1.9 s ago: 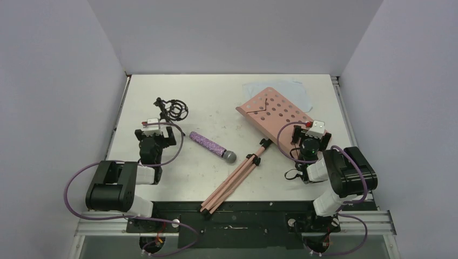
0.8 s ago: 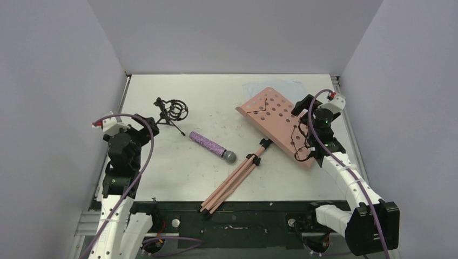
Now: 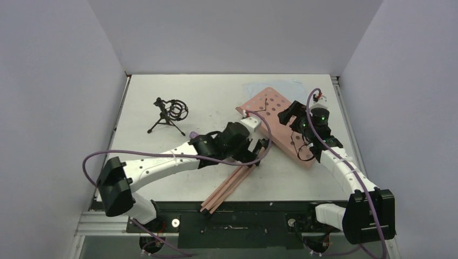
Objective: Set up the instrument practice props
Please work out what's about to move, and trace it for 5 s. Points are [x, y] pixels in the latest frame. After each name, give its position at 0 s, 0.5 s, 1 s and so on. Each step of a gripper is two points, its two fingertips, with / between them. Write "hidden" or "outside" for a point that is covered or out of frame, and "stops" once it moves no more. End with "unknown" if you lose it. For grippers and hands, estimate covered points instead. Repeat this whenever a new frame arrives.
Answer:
pink music stand: [265, 142] [265, 142] [264, 142] [256, 139] [247, 137] [242, 135] [241, 135] [240, 134] [240, 134] [241, 134] [240, 129]
purple glitter microphone: [213, 147] [213, 147] [213, 146] [208, 143] [202, 141] [197, 141] stops
black tripod microphone mount: [170, 114] [170, 114] [169, 114] [167, 114] [164, 113] [160, 112] stops
robot's left gripper: [236, 144]/[255, 156] [234, 169]/[250, 181] [238, 172]/[246, 177] [230, 166]/[235, 168] [214, 166]/[218, 167] [210, 164]/[223, 165] [212, 166]/[224, 167] [213, 168]/[225, 168] [212, 167]/[227, 168] [207, 167]/[225, 169] [197, 167]/[217, 168]
robot's right gripper: [279, 114]/[295, 121] [278, 117]/[292, 125] [277, 115]/[291, 123] [278, 113]/[292, 121] [280, 120]/[292, 130] [285, 134]/[293, 146] [274, 128]/[276, 137] [271, 126]/[271, 132] [272, 124]/[273, 131] [275, 128]/[277, 131] [277, 127]/[277, 128]

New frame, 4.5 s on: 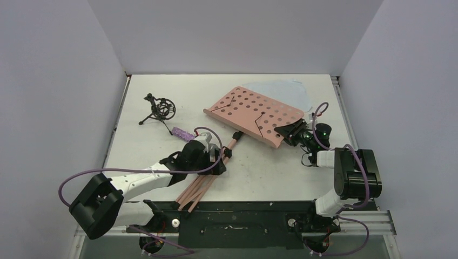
pink music stand: [241, 134] [240, 129] [239, 124] [238, 119] [236, 115] [234, 111] [233, 109] [230, 101] [230, 99] [230, 70] [227, 76]
robot's left gripper: [207, 167]/[225, 169] [197, 167]/[217, 168] [200, 164]/[218, 164] [206, 159]/[221, 160] [208, 162]/[219, 164] [208, 160]/[216, 162] [214, 160]/[215, 160] [218, 157]/[219, 157] [219, 156]/[221, 158] [222, 129]/[224, 130] [223, 129]/[225, 131]
robot's right gripper: [276, 128]/[277, 131] [277, 126]/[277, 128] [276, 113]/[276, 115] [269, 100]/[270, 101] [267, 95]/[268, 96] [264, 95]/[265, 95] [262, 92]/[263, 93] [259, 84]/[260, 85] [258, 84]/[259, 84] [267, 69]/[267, 67] [267, 83]/[268, 81]

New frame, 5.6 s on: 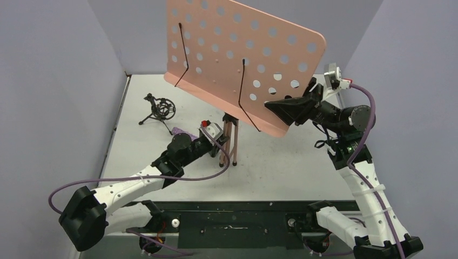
robot's left gripper: [227, 134]/[229, 136] [226, 134]/[228, 136] [217, 125]/[232, 141] [215, 127]/[229, 138] [219, 128]/[227, 133] [225, 129]/[227, 130] [225, 131]/[227, 133] [223, 132]/[226, 133] [222, 132]/[225, 133] [222, 133]/[225, 134] [225, 136]/[227, 138]
robot's right gripper: [266, 102]/[268, 95] [268, 97]/[269, 95] [269, 95]/[269, 94] [268, 96]/[268, 94] [267, 96]/[268, 94] [266, 96]/[267, 93] [262, 106]/[272, 84] [269, 124]/[279, 95] [267, 140]/[278, 116] [262, 145]/[274, 127] [248, 133]/[257, 120]

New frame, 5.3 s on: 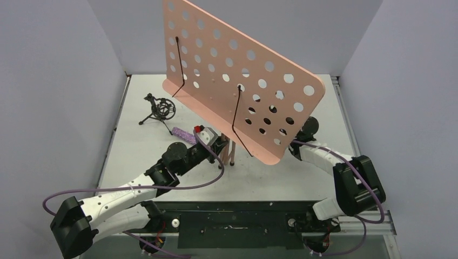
pink music stand: [234, 92] [235, 96] [232, 93] [229, 90] [229, 88] [229, 87] [230, 85] [230, 84] [232, 82] [237, 81] [242, 80]
robot's right gripper: [240, 121]/[243, 105] [223, 133]/[219, 112] [219, 122]/[218, 116] [217, 120]/[216, 114] [218, 117]/[218, 112] [218, 115]/[218, 110] [218, 113]/[218, 107] [217, 109]/[217, 104] [217, 109]/[217, 103] [223, 104]/[224, 99] [227, 96]/[228, 90]

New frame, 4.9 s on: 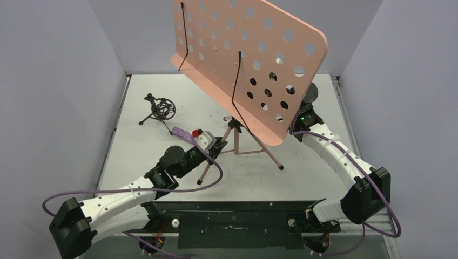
robot's left gripper: [225, 139]/[227, 141] [225, 140]/[227, 142] [225, 143]/[227, 145] [227, 143]/[229, 145] [226, 141]/[228, 143] [223, 139]/[226, 140] [223, 137]/[226, 138] [222, 136]/[227, 139] [216, 129]/[234, 138] [213, 133]/[226, 140] [222, 142]/[229, 146]
robot's right gripper: [227, 96]/[228, 91] [228, 93]/[229, 87] [228, 90]/[229, 84] [229, 87]/[230, 82] [231, 87]/[233, 82] [228, 87]/[228, 82] [228, 87]/[233, 71] [235, 96]/[245, 81] [244, 111]/[257, 99] [254, 137]/[270, 132] [255, 142]/[269, 139]

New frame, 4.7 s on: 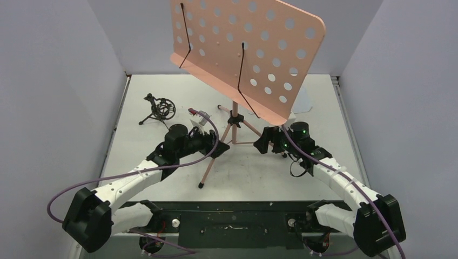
pink music stand: [242, 74] [244, 77] [240, 74] [236, 70] [235, 65] stops
robot's left gripper: [219, 141]/[229, 146] [224, 143]/[226, 144] [223, 142]/[225, 143] [227, 144]/[229, 145] [233, 142]/[235, 143] [236, 141]/[238, 142] [230, 139]/[243, 148] [211, 139]/[222, 140] [198, 132]/[209, 134] [187, 125]/[203, 129] [178, 124]/[197, 128]
robot's right gripper: [254, 144]/[271, 140] [255, 139]/[267, 136] [252, 134]/[264, 132] [250, 130]/[262, 127] [249, 125]/[261, 121] [248, 123]/[262, 119] [251, 118]/[268, 115] [269, 119]/[285, 121] [286, 115]/[299, 123] [304, 119]/[314, 132] [308, 110]/[318, 124]

